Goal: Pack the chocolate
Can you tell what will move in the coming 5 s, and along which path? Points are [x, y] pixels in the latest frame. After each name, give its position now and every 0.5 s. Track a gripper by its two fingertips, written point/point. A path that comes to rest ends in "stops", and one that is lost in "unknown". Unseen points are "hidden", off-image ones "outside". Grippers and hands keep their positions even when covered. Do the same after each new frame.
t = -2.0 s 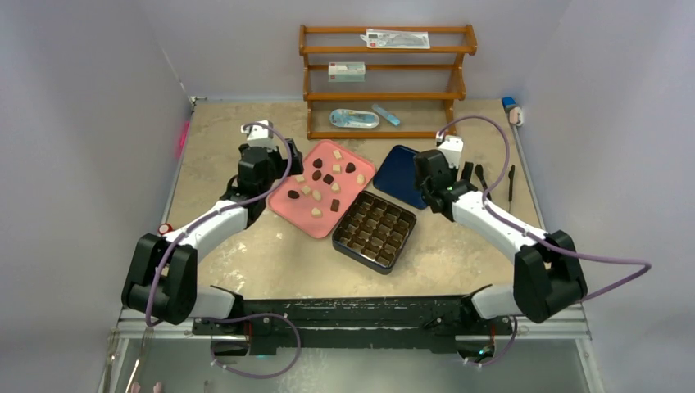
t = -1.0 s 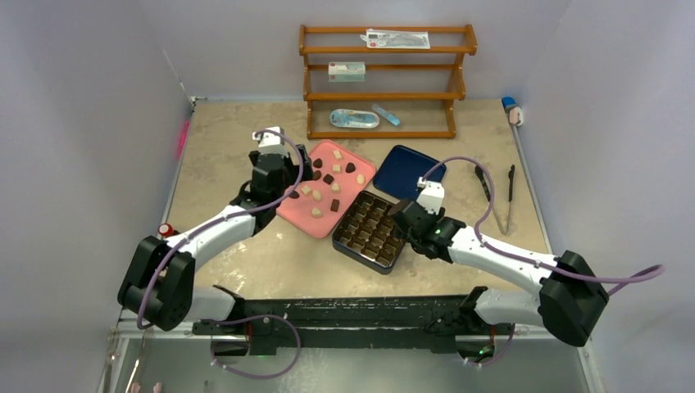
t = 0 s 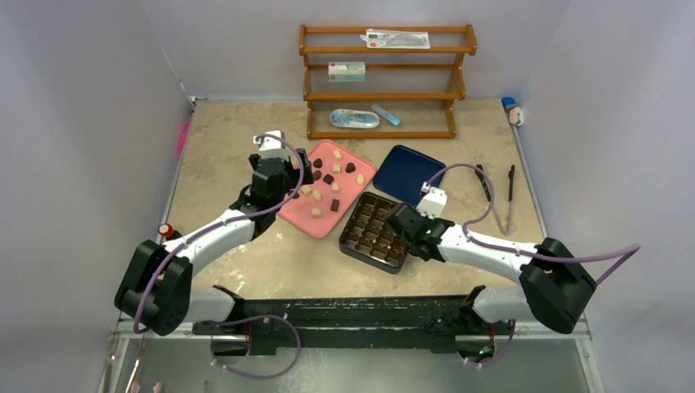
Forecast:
dark compartment chocolate box: [378, 231] [382, 226] [385, 220] [388, 216] stops
robot's right gripper: [414, 230]/[415, 230] [416, 225]/[417, 226] [424, 218]/[425, 218] [424, 211]/[425, 211] [419, 211]/[436, 214] [420, 203]/[438, 206] [449, 188]/[469, 195] [472, 187]/[491, 196] [484, 186]/[510, 198] [484, 195]/[509, 206] [483, 196]/[507, 208]

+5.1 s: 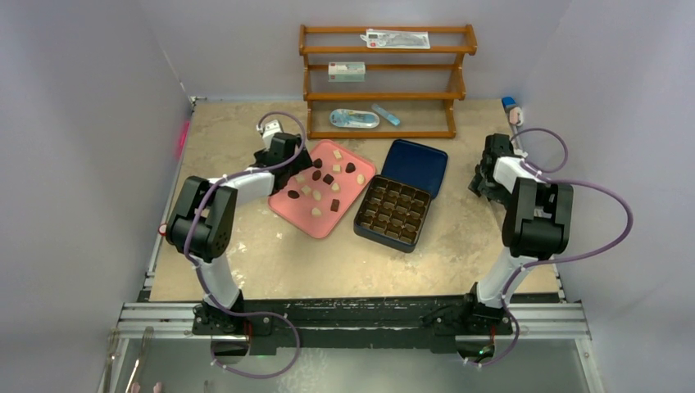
metal tongs with black tips: [498, 196] [498, 196] [483, 193] [473, 190] stops
robot's left gripper: [279, 170]/[305, 159] [279, 168]/[306, 157] [279, 169]/[306, 158] [279, 169]/[305, 158] [279, 169]/[306, 157] [282, 166]/[308, 155] [286, 161]/[312, 151] [287, 156]/[314, 146] [291, 148]/[317, 140] stops
robot's right gripper: [483, 196]/[507, 208] [485, 196]/[495, 201] [477, 191]/[477, 191] [458, 184]/[461, 185] [451, 182]/[464, 186] [447, 174]/[461, 178] [445, 190]/[459, 196] [444, 193]/[467, 204] [455, 195]/[476, 207] [449, 193]/[470, 205] [451, 190]/[470, 202]

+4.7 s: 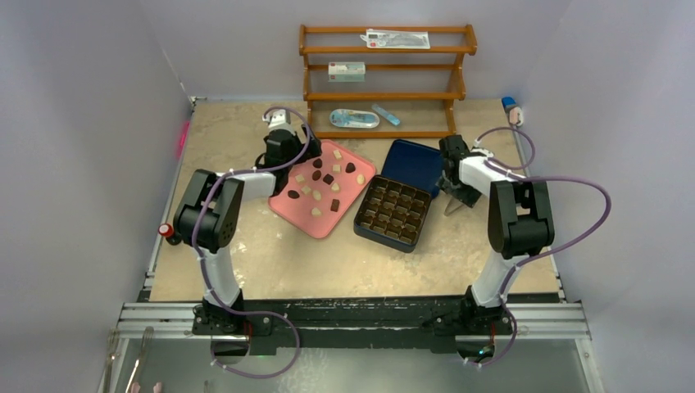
metal tongs with black tips: [472, 190] [472, 190] [472, 190] [471, 190] [467, 187] [458, 180] [436, 179] [405, 186] [362, 195] [346, 198] [341, 201]
robot's left gripper: [294, 149]/[319, 142] [292, 149]/[318, 141] [292, 148]/[318, 141] [292, 148]/[317, 141] [292, 147]/[317, 140] [292, 144]/[318, 136] [289, 145]/[316, 136] [289, 155]/[317, 146] [283, 156]/[313, 146] [277, 171]/[305, 158] [277, 175]/[305, 160]
robot's right gripper: [450, 192]/[470, 204] [451, 189]/[470, 202] [452, 189]/[470, 201] [456, 193]/[468, 201] [461, 200]/[468, 205] [457, 189]/[466, 192] [444, 188]/[452, 189] [408, 199]/[415, 198] [362, 206]/[369, 203] [347, 207]/[353, 204] [347, 211]/[353, 208]

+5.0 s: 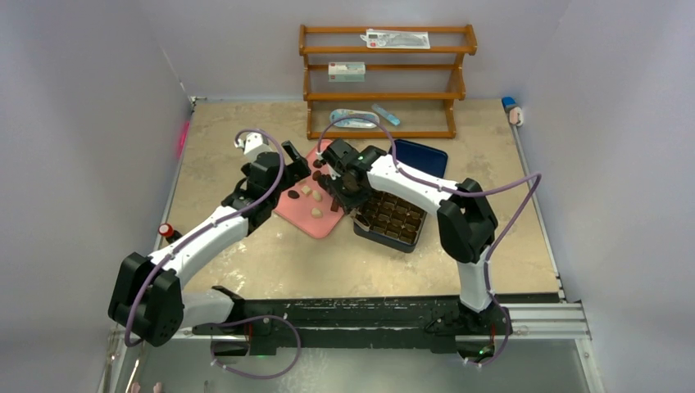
robot's left gripper: [277, 175]/[305, 160] [277, 178]/[304, 163] [270, 178]/[297, 161] [262, 187]/[286, 165] [259, 191]/[281, 167] [257, 192]/[278, 168] stops

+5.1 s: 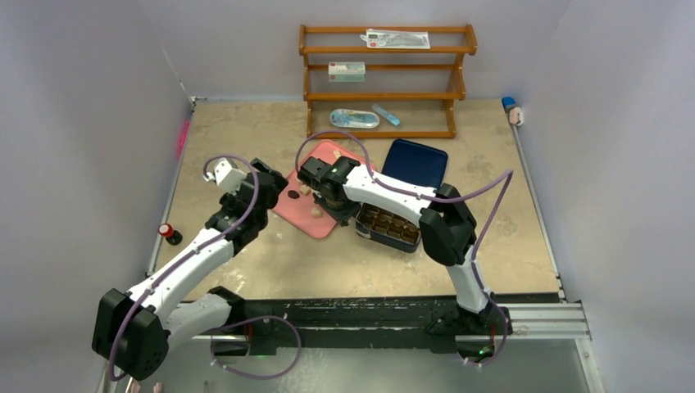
metal tongs with black tips: [339, 213] [338, 211] [338, 208] [338, 206] [338, 206] [337, 200] [343, 196] [349, 196] stops
robot's right gripper: [347, 222]/[352, 217] [348, 220]/[354, 214] [345, 217]/[351, 211] [345, 215]/[351, 209] [345, 215]/[350, 210] [343, 205]/[348, 200] [346, 206]/[351, 202] [357, 201]/[362, 197] [359, 208]/[366, 202] stops

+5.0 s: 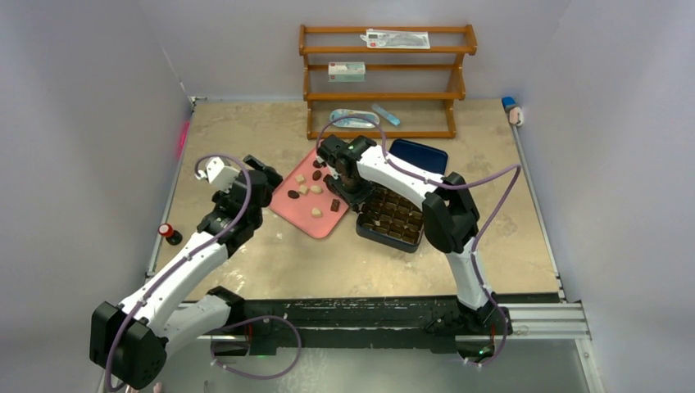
metal tongs with black tips: [351, 198] [351, 198] [351, 197] [351, 195] [350, 194] [349, 195] [352, 193] [349, 188] [349, 189] [350, 176] [351, 177]
robot's right gripper: [358, 210]/[365, 205] [359, 210]/[365, 205] [359, 209]/[365, 205] [358, 204]/[363, 200] [358, 204]/[363, 200] [354, 203]/[360, 199] [356, 203]/[361, 199] [353, 197]/[359, 194] [351, 198]/[357, 195] [350, 185]/[356, 183] [356, 188]/[362, 186]

